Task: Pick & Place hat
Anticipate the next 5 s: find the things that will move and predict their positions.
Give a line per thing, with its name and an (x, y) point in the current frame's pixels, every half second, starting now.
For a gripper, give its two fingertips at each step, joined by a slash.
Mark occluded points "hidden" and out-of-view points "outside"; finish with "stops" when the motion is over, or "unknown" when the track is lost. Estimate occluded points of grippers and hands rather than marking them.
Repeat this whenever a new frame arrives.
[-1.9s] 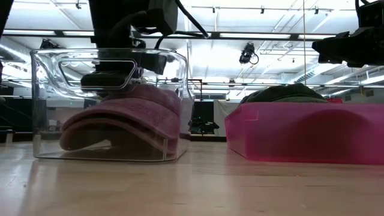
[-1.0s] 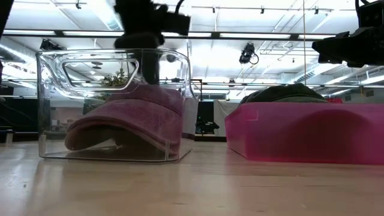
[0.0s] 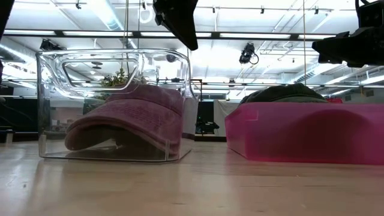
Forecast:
robot's left gripper: (191, 48)/(192, 47) (191, 48)/(191, 48) (194, 46)/(194, 45) (200, 28)/(200, 26) outside outside outside outside (76, 5)/(73, 2) (79, 32)/(76, 30) (78, 39)/(74, 38)

